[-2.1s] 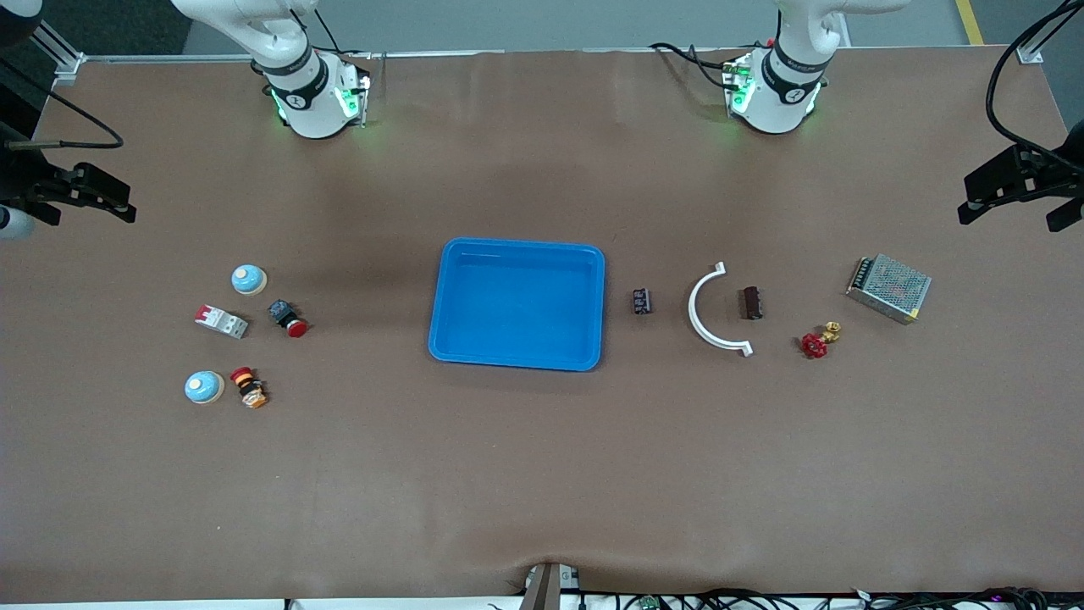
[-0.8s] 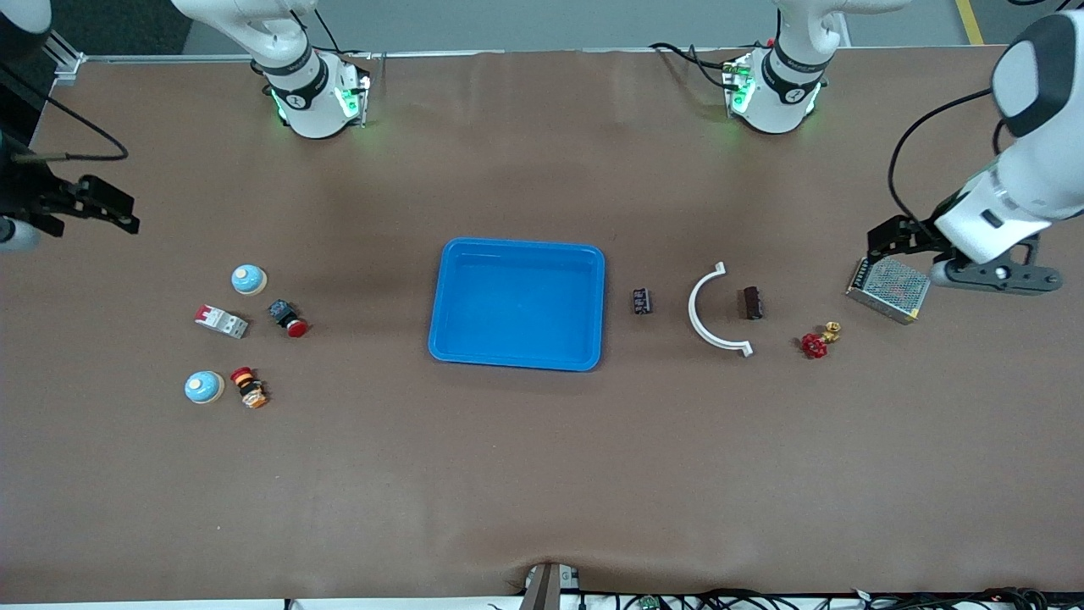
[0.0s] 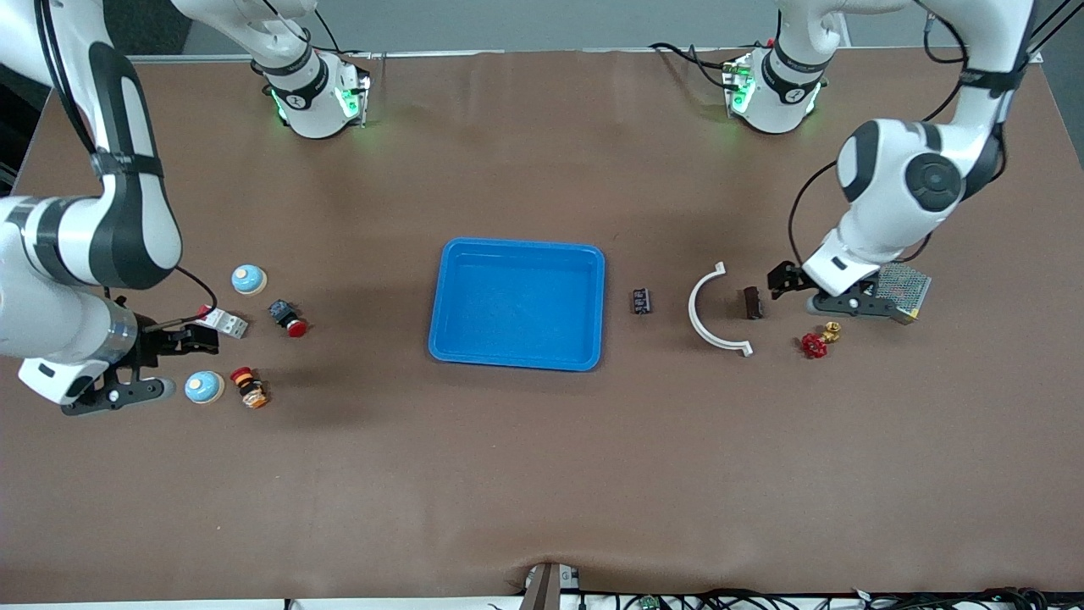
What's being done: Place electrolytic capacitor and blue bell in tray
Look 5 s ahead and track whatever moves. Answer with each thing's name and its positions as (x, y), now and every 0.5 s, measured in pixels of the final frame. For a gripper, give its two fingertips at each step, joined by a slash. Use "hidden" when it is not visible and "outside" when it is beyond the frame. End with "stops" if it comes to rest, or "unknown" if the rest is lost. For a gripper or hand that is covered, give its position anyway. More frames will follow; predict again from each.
dark brown cylindrical capacitor: (752, 302) (752, 302) (750, 301) (747, 300) (750, 297) (748, 282) (688, 275) (622, 282) (582, 291) (561, 299) (551, 300)
robot's left gripper: (776, 296)/(825, 300) (745, 309)/(788, 311) (740, 309)/(783, 311) (745, 310)/(766, 309) (743, 311)/(756, 309) (765, 288)/(779, 281) (695, 282)/(702, 269) (617, 285)/(621, 271) (576, 303)/(577, 289) (559, 307)/(560, 293) (552, 308)/(555, 295)
robot's right gripper: (159, 359)/(214, 347) (165, 324)/(215, 323) (157, 284)/(206, 285) (173, 288)/(219, 288) (195, 291)/(239, 290) (205, 288)/(248, 286) (215, 286)/(257, 283) (217, 284)/(258, 282) (220, 283)/(261, 281) stops

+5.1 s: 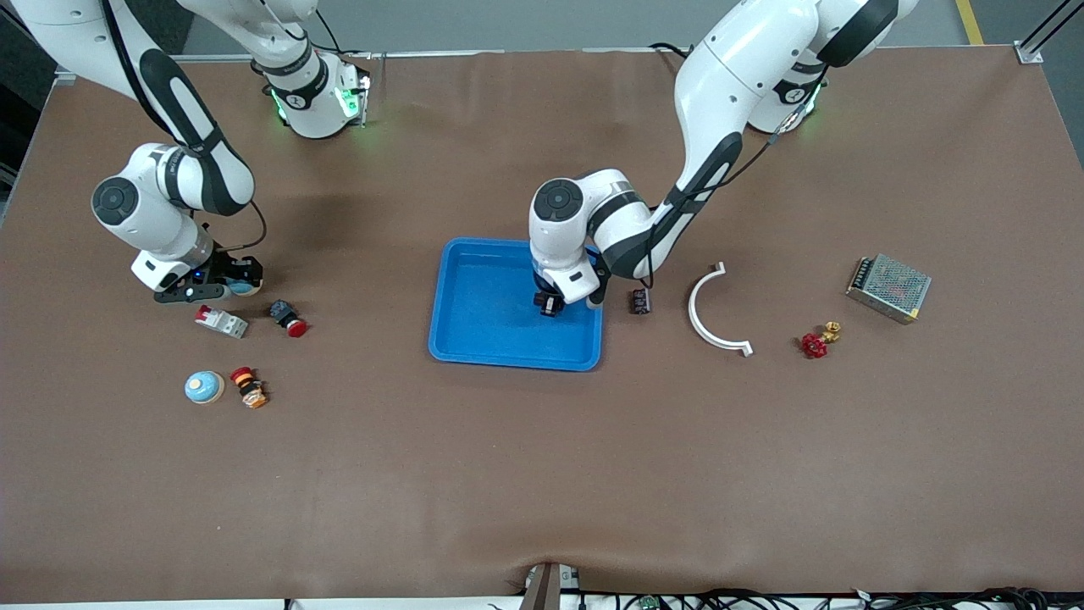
blue bell: (244, 281) (235, 283) (261, 271) (355, 262) (438, 270) (468, 282) (482, 281) stops
small black capacitor with grey markings: (642, 302) (642, 302) (642, 302) (642, 302) (642, 302) hidden hidden hidden hidden (619, 314) (588, 323)
robot's left gripper: (553, 313)/(557, 296) (574, 332)/(587, 293) (645, 335)/(676, 299) (685, 330)/(729, 309) (645, 320)/(690, 311) (621, 305)/(664, 299) (627, 303)/(668, 299) (639, 306)/(653, 304) (637, 311)/(650, 305) (621, 325)/(628, 312) (586, 328)/(589, 314)
robot's right gripper: (228, 286)/(256, 283) (220, 288)/(249, 284) (231, 273)/(264, 270) (346, 252)/(379, 255) (436, 269)/(466, 274) (453, 281)/(482, 286) (465, 283)/(493, 288) (466, 282)/(506, 287) (382, 289)/(433, 279) (184, 366)/(238, 332) (145, 400)/(189, 363)

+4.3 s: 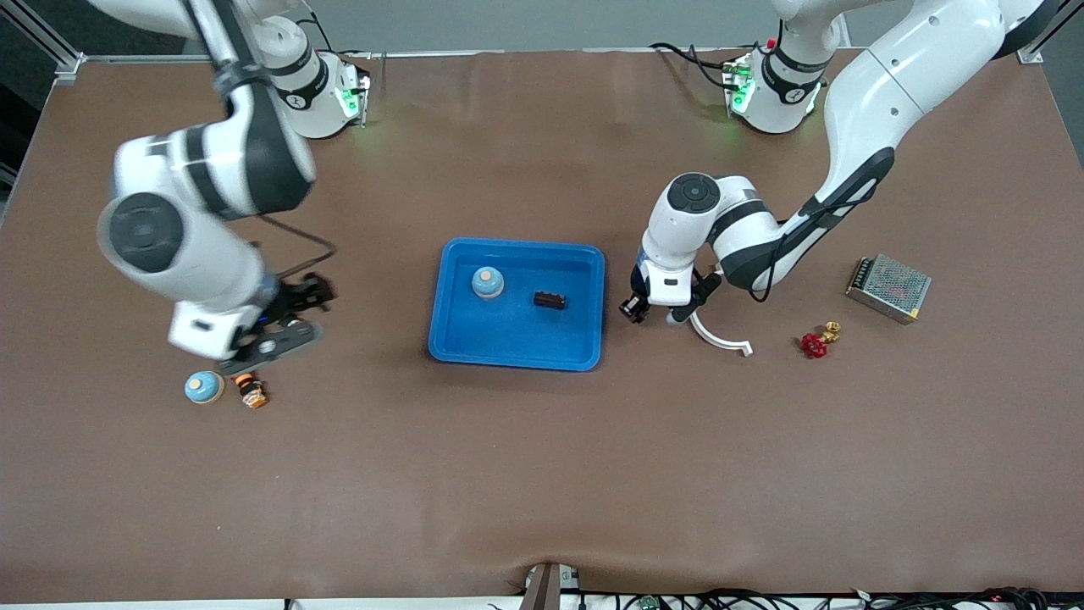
blue bell: (203, 386) (203, 386) (203, 386) (206, 386) (207, 386) (207, 386) (207, 386) (207, 386) (211, 388) (258, 380) (371, 370)
small black capacitor with grey markings: (633, 310) (602, 319) (571, 328) (554, 339) (550, 342) stops
robot's left gripper: (632, 320)/(642, 310) (600, 325)/(605, 311) (569, 336)/(571, 321) (553, 349)/(555, 334) (551, 352)/(552, 337) (552, 354)/(558, 326) (573, 348)/(592, 307) (637, 337)/(674, 307) (702, 327)/(755, 312) (806, 306)/(870, 301) (881, 295)/(950, 296)
robot's right gripper: (266, 330)/(320, 306) (136, 388)/(186, 351) (167, 399)/(206, 364) (165, 402)/(202, 367) (178, 399)/(213, 365) (184, 400)/(218, 367) (187, 401)/(221, 368) (192, 400)/(220, 371) (201, 398)/(224, 374) (223, 387)/(256, 366) (360, 363)/(397, 355)

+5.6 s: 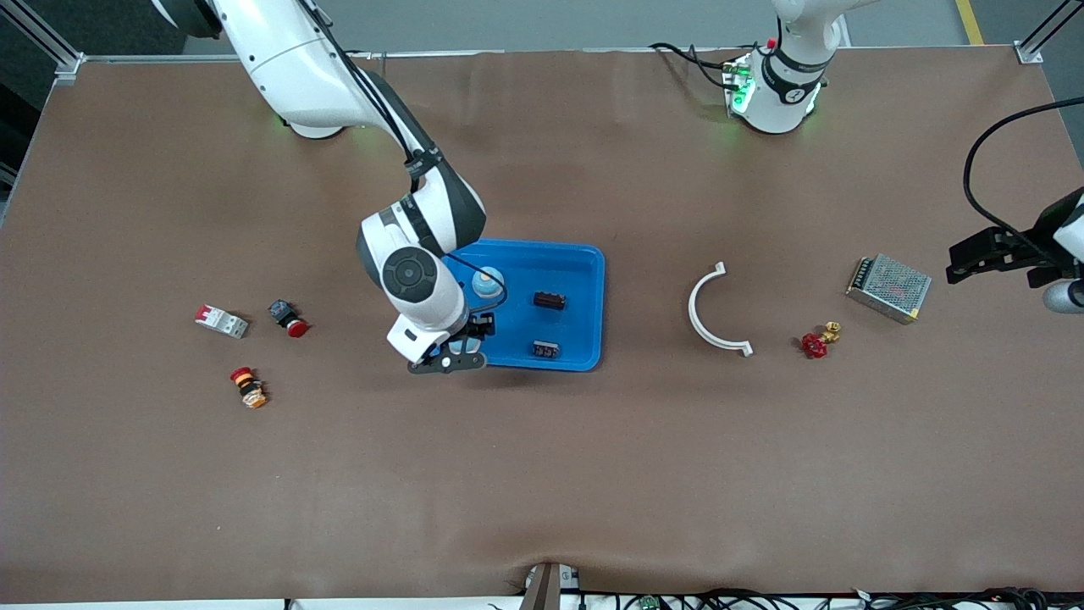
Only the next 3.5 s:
robot's left gripper: (953, 278)/(1029, 280) (968, 220)/(1051, 225) (957, 169)/(1041, 176) (972, 184)/(1057, 190) (972, 188)/(1056, 194) (971, 195)/(1055, 201) (961, 199)/(1043, 206) (946, 207)/(1027, 215)
robot's right gripper: (448, 338)/(480, 335) (456, 323)/(487, 318) (459, 322)/(490, 318) (448, 319)/(492, 313) (393, 247)/(446, 240) (242, 190)/(305, 183) (101, 194)/(165, 192) (54, 219)/(123, 220)

